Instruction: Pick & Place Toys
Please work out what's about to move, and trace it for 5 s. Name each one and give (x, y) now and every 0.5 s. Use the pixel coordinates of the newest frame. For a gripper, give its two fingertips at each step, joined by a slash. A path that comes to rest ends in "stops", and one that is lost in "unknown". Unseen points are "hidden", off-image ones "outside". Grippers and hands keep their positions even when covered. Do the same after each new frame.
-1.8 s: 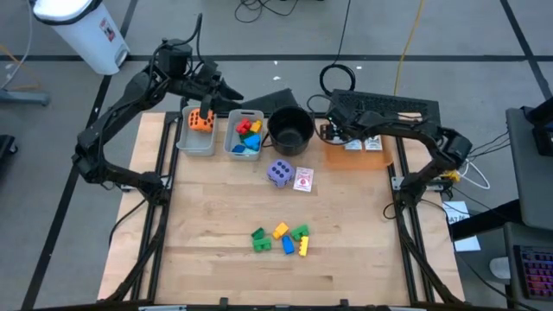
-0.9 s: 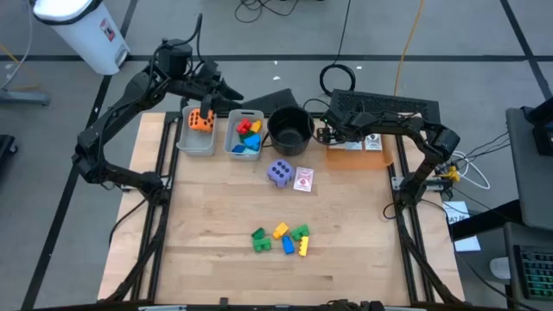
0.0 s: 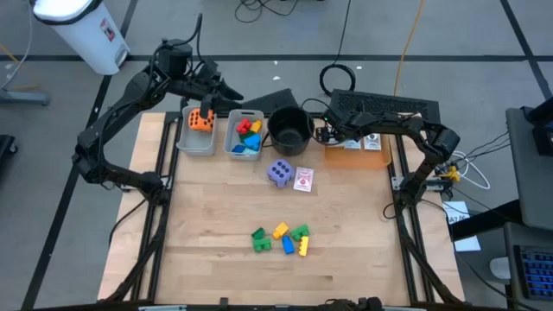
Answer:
robot's left gripper: (243, 98)/(241, 106) (243, 98)/(241, 106) (243, 98)/(241, 106) (243, 99)/(242, 106) (249, 112)/(248, 120) (262, 129)/(264, 139) (278, 159)/(283, 169) (275, 173)/(283, 181) (273, 161)/(282, 167) (271, 162)/(280, 168) (274, 170)/(282, 175)
robot's right gripper: (326, 135)/(341, 134) (326, 135)/(341, 134) (325, 135)/(342, 134) (324, 129)/(342, 128) (303, 115)/(317, 116) (289, 111)/(294, 108) (308, 172)/(314, 156) (316, 193)/(321, 175) (320, 201)/(325, 188) stops

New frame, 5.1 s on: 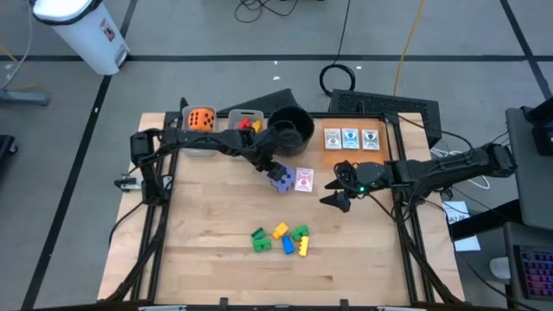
purple foam die: (282, 179) (286, 185) (287, 191) (287, 189) (287, 189) (287, 189) (287, 189) (288, 191) (291, 194) stops
robot's left gripper: (274, 171)/(281, 176) (278, 180)/(278, 180) (276, 182)/(276, 182) (272, 180)/(273, 180) (276, 173)/(282, 177) (276, 169)/(286, 178) (277, 171)/(288, 181) (279, 177)/(290, 187) (282, 190)/(293, 197) stops

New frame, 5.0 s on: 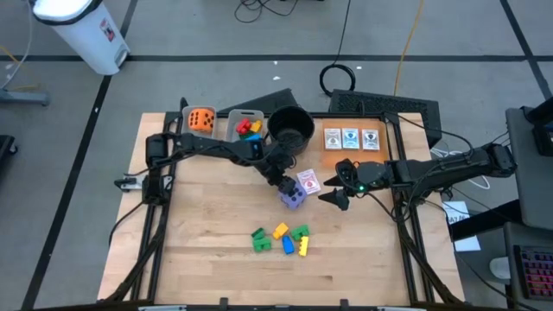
purple foam die: (292, 194) (287, 193) (283, 191) (282, 190) (281, 189) (281, 188) (281, 187) (281, 188) (282, 189) (285, 190) (289, 192)
robot's left gripper: (285, 190)/(291, 195) (282, 184)/(288, 191) (281, 183)/(285, 189) (276, 181)/(278, 183) (277, 182)/(277, 182) (275, 173)/(277, 175) (272, 166)/(280, 174) (272, 173)/(283, 185) (269, 179)/(280, 189) (275, 182)/(286, 189) (280, 187)/(291, 195)

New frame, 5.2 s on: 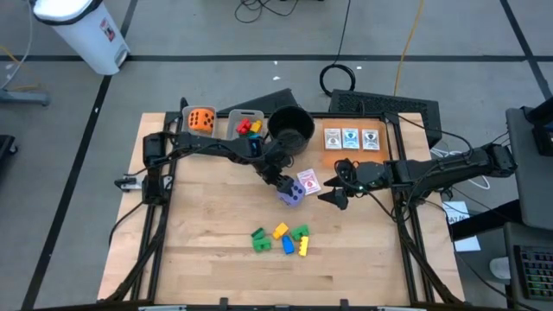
purple foam die: (291, 193) (293, 192) (292, 192) (292, 192) (286, 189) (281, 188) stops
robot's left gripper: (281, 188)/(290, 194) (284, 188)/(289, 192) (284, 187)/(288, 191) (283, 185)/(288, 189) (276, 178)/(279, 181) (274, 180)/(277, 182) (271, 181)/(271, 181) (270, 176)/(271, 178) (273, 173)/(280, 179) (268, 172)/(276, 179) (268, 181)/(277, 189)

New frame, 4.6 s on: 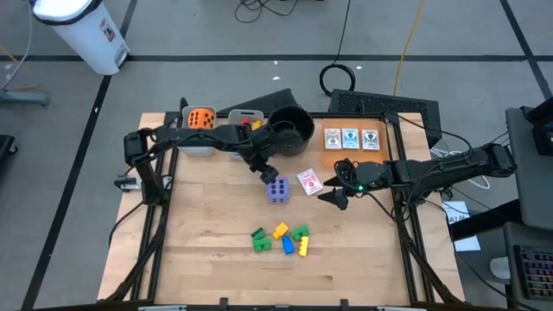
robot's left gripper: (268, 173)/(275, 181) (268, 183)/(277, 191) (264, 182)/(276, 187) (266, 183)/(278, 188) (269, 189)/(281, 191) (274, 188)/(285, 189) (274, 189)/(286, 189) (273, 189)/(283, 189) stops

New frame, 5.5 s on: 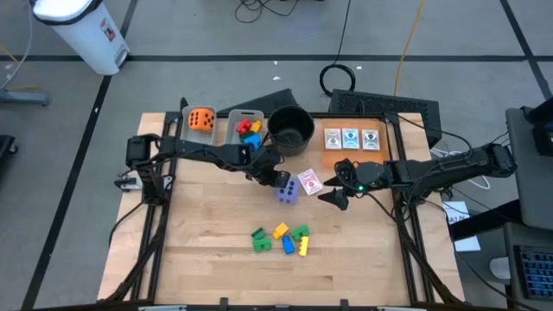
purple foam die: (287, 190) (287, 185) (279, 180) (270, 175) stops
robot's left gripper: (277, 185)/(280, 186) (280, 178)/(282, 178) (274, 171)/(274, 171) (265, 157)/(266, 158) (278, 154)/(281, 158) (276, 161)/(281, 173) (270, 160)/(272, 179) (268, 170)/(266, 192) (271, 163)/(271, 184) stops

